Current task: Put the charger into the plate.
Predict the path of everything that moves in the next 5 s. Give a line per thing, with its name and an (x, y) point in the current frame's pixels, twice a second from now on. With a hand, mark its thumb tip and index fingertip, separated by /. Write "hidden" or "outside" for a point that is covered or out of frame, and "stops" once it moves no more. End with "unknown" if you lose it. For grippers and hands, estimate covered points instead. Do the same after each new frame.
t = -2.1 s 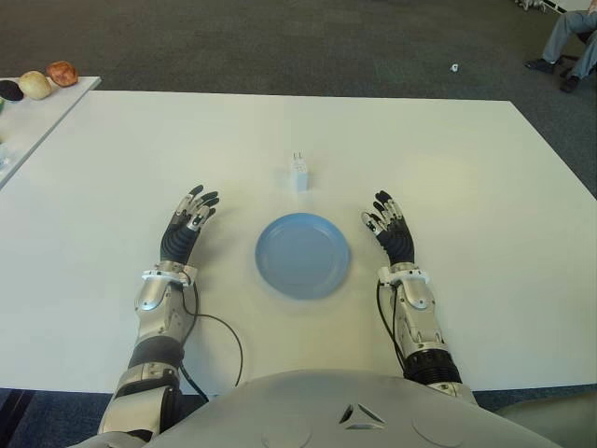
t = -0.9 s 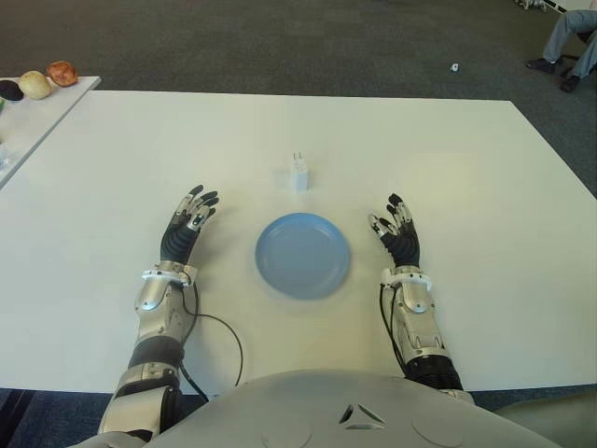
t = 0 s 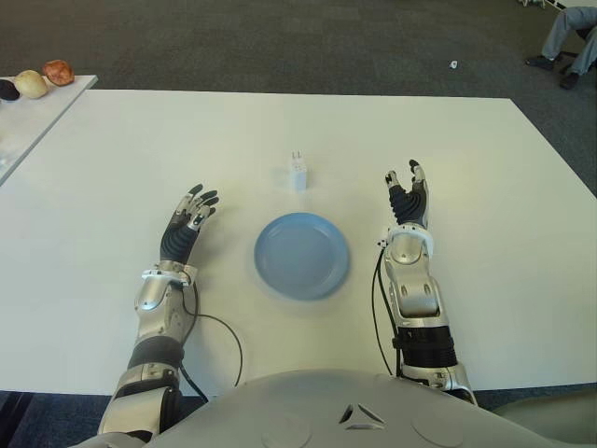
left robot hand: (207, 207)/(201, 186) (210, 207)/(203, 185) (213, 207)/(206, 186) (215, 208)/(208, 186) (219, 208)/(211, 185) stops
right robot hand: (390, 173)/(412, 161) (378, 164)/(398, 151) (373, 163)/(391, 150) (357, 163)/(373, 152) (344, 169)/(359, 159) (340, 175)/(357, 165) (336, 175)/(353, 164) (330, 173)/(347, 161) (321, 166)/(338, 154) (306, 162)/(322, 150) (301, 159)/(315, 148)

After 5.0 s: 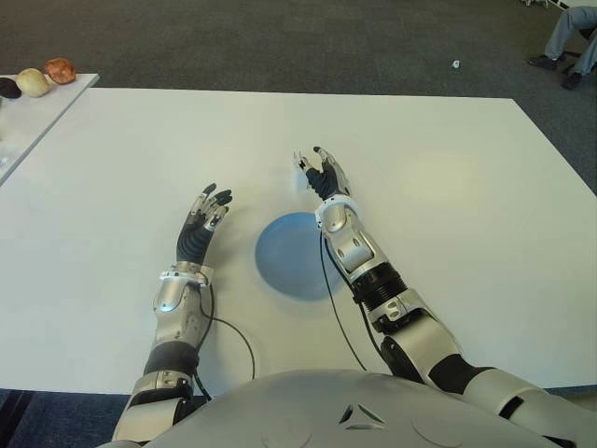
right robot hand: (301, 159)/(315, 148) (302, 158)/(315, 147) (301, 159)/(315, 147) (307, 176)/(323, 164) (309, 189)/(325, 174) (301, 194)/(315, 174) (293, 199)/(304, 176) (293, 200)/(304, 176) (301, 188)/(317, 166) (324, 161)/(345, 145) (345, 140)/(369, 128)

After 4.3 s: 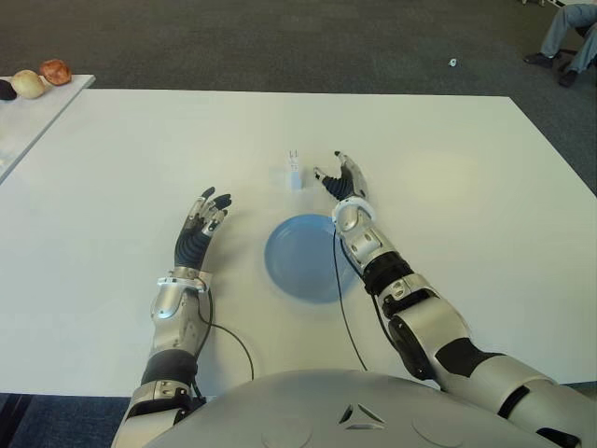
right robot hand: (315, 169)/(336, 152) (337, 148)/(360, 135) (358, 128)/(383, 118) (366, 132)/(391, 123) (379, 163)/(395, 149) (385, 184)/(395, 165) (382, 193)/(390, 172) (379, 202)/(385, 178) (373, 201)/(380, 178) (369, 202)/(377, 179) (367, 203)/(374, 180)

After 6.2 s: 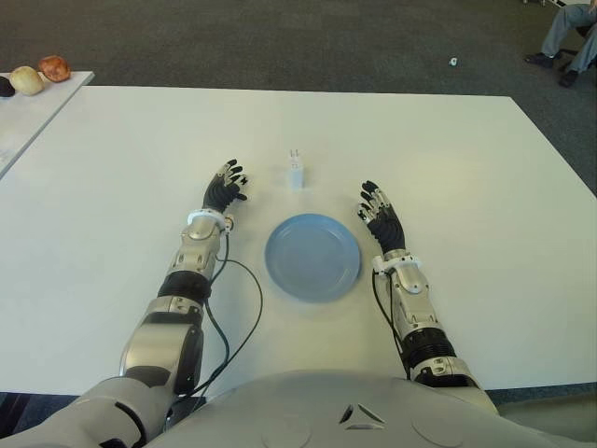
left robot hand: (246, 178)/(235, 161) (248, 177)/(238, 160) (256, 172)/(246, 155) (267, 166)/(257, 149) (283, 153)/(275, 136) (288, 149)/(282, 131) (292, 150)/(286, 131) (303, 155)/(299, 133) (314, 162)/(314, 135) (314, 177)/(318, 147) (312, 188)/(318, 155)

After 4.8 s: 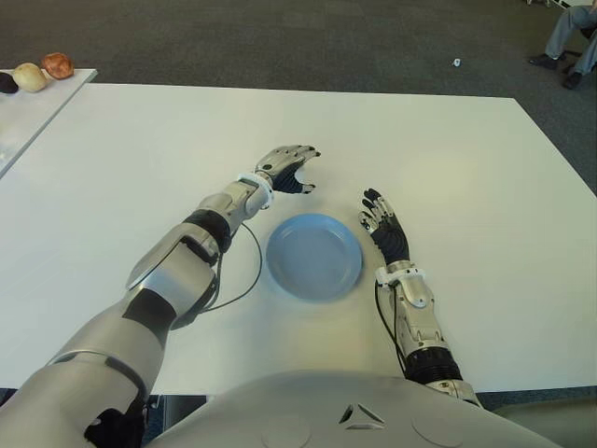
white charger: (298, 172) (295, 173) (291, 172) (282, 171) (271, 172) (255, 174) (237, 178) (231, 190) (234, 201) (237, 205) (239, 208)
left robot hand: (314, 187)/(320, 154) (308, 190)/(314, 156) (305, 187)/(307, 153) (298, 179)/(294, 149) (289, 176)/(282, 148) (272, 178)/(266, 151) (252, 186)/(250, 158) (245, 203)/(250, 172) (247, 215)/(256, 184) (247, 221)/(258, 190) (246, 225)/(260, 193)
right robot hand: (361, 214)/(369, 189) (362, 214)/(372, 190) (364, 214)/(374, 191) (366, 215)/(377, 193) (368, 215)/(378, 193) (369, 214)/(379, 192) (371, 213)/(380, 192) stops

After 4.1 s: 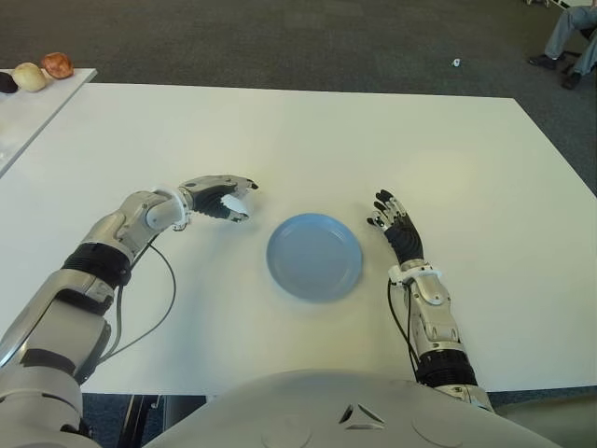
white charger: (235, 203) (237, 206) (239, 209) (242, 212) stops
left robot hand: (248, 217)/(257, 187) (247, 222)/(259, 190) (246, 226)/(260, 194) (245, 231)/(261, 198) (248, 225)/(263, 189) (250, 215)/(262, 179) (251, 204)/(260, 169) (250, 193)/(258, 161) (248, 194)/(255, 164) (248, 200)/(255, 172) (249, 199)/(256, 173)

